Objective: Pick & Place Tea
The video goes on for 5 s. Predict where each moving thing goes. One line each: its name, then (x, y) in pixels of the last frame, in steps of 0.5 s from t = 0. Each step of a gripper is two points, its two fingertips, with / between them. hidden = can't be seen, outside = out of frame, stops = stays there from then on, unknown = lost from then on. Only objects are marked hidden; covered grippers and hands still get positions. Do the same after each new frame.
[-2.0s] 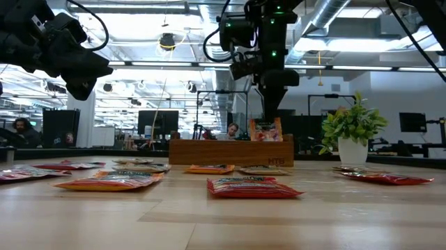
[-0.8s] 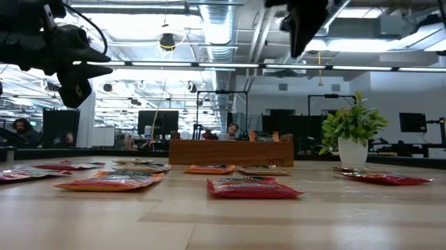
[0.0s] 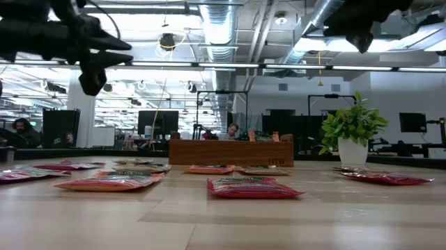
robot's left gripper: (134, 58)/(133, 50) (141, 88)/(140, 81) (111, 103)/(107, 94) (133, 121)/(128, 114) (134, 165)/(131, 163) (122, 166)/(119, 164) (119, 172)/(116, 172) (119, 178)/(116, 178) (120, 168)/(118, 166) (115, 166)/(112, 163) (119, 167)/(116, 165)
robot's right gripper: (324, 25)/(323, 33) (322, 36)/(321, 43) (318, 52)/(318, 58) (318, 54)/(318, 61) (324, 49)/(323, 56) (330, 44)/(327, 52) stops

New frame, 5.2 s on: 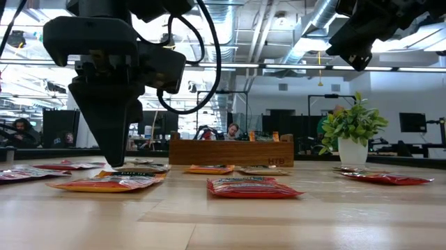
orange tea packet: (111, 182) (114, 182) (124, 174) (131, 175) (139, 176) (154, 153) (178, 109) (211, 89) (205, 165) stops
robot's left gripper: (117, 167)/(115, 165) (115, 184)/(112, 183) (111, 189)/(111, 189) (124, 171)/(124, 171) (126, 168)/(126, 168) (135, 124)/(135, 124) (164, 72)/(164, 72) (210, 27)/(210, 27) (216, 31)/(216, 31) (185, 72)/(185, 72) (85, 85)/(85, 85)
robot's right gripper: (330, 44)/(327, 52) (330, 45)/(327, 53) (330, 45)/(327, 53) (330, 45)/(327, 53) (330, 45)/(327, 53) (330, 45)/(327, 53) (321, 32)/(317, 41) (304, 30)/(296, 46) (296, 29)/(285, 52) (291, 73)/(282, 87) (243, 97)/(237, 105)

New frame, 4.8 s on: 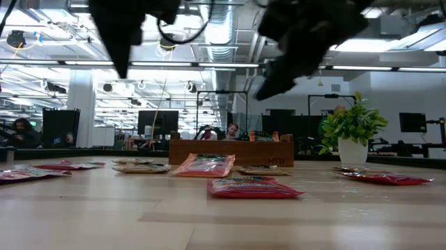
orange tea packet: (205, 165) (205, 165) (205, 165) (205, 165) (204, 164) (202, 162) (199, 156) (235, 107) (262, 114) (268, 125) (270, 132)
robot's left gripper: (119, 79)/(119, 79) (42, 91)/(42, 91) (33, 88)/(33, 88) (38, 91)/(38, 91) (40, 90)/(40, 90) (41, 89)/(41, 89) (42, 88)/(42, 88) (46, 87)/(46, 87) (50, 85)/(50, 85) stops
robot's right gripper: (263, 89)/(255, 98) (229, 116)/(225, 123) (221, 146)/(221, 150) (222, 155)/(223, 159) (223, 157)/(223, 159) (224, 158)/(224, 158) (224, 141)/(224, 141) (248, 85)/(248, 85) (269, 96)/(269, 96) (273, 110)/(273, 110) (278, 122)/(278, 122)

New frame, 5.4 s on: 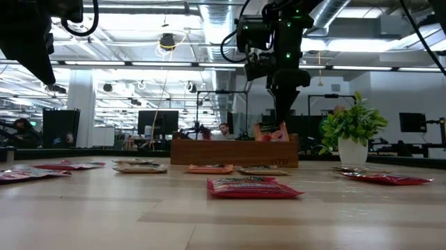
orange tea packet: (272, 138) (272, 137) (271, 136) (272, 148) stops
robot's left gripper: (52, 83)/(52, 83) (52, 83)/(52, 83) (53, 83)/(53, 83) (53, 83)/(53, 83) (53, 83)/(53, 83) (59, 81)/(59, 81) (65, 80)/(65, 80) (67, 80)/(67, 80) stops
robot's right gripper: (278, 123)/(278, 123) (278, 122)/(278, 122) (280, 118)/(280, 118) (286, 119)/(285, 118) (295, 110)/(290, 112) (259, 87)/(255, 90) (235, 90)/(233, 92) (213, 123)/(213, 125) (219, 136)/(219, 138) (220, 152)/(221, 153) (222, 163)/(223, 164)

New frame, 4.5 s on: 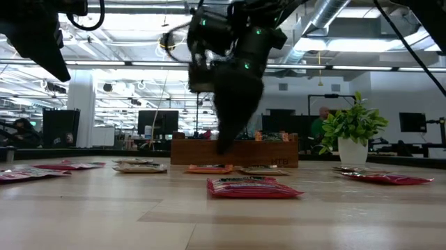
orange tea packet: (210, 169) (210, 169) (206, 169) (205, 165) (202, 167) (199, 169) (199, 169) (203, 169) (219, 154) (247, 115) (268, 99)
robot's left gripper: (68, 80)/(68, 80) (68, 80)/(68, 80) (68, 80)/(68, 80) (68, 80)/(68, 80) (69, 79)/(69, 79) (69, 79)/(69, 79) (70, 78)/(70, 78) (71, 77)/(71, 77) (71, 77)/(71, 77) (74, 77)/(74, 77) (79, 73)/(79, 73)
robot's right gripper: (220, 152)/(221, 153) (222, 163)/(223, 164) (225, 171)/(225, 171) (226, 171)/(226, 171) (216, 160)/(217, 160) (217, 157)/(219, 159) (226, 174)/(228, 174) (231, 177)/(231, 177) (234, 151)/(234, 151) (268, 86)/(268, 86) (278, 85)/(278, 85)

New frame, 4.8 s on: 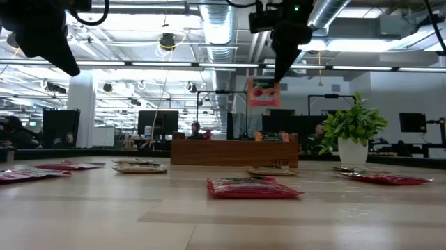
orange tea packet: (263, 92) (274, 111) (277, 123) (275, 129) (273, 134) (272, 137) stops
robot's left gripper: (78, 74)/(78, 74) (80, 72)/(80, 72) (80, 72)/(80, 72) (80, 72)/(80, 72) (80, 72)/(80, 72) (80, 72)/(80, 72) (80, 72)/(80, 72) (81, 71)/(81, 71) (82, 71)/(82, 71) (87, 69)/(87, 69) (89, 67)/(89, 67)
robot's right gripper: (276, 82)/(276, 82) (282, 91)/(282, 91) (286, 108)/(286, 108) (287, 119)/(287, 119) (286, 121)/(286, 121) (283, 121)/(281, 121) (329, 113)/(325, 113) (402, 115)/(395, 117) outside outside outside

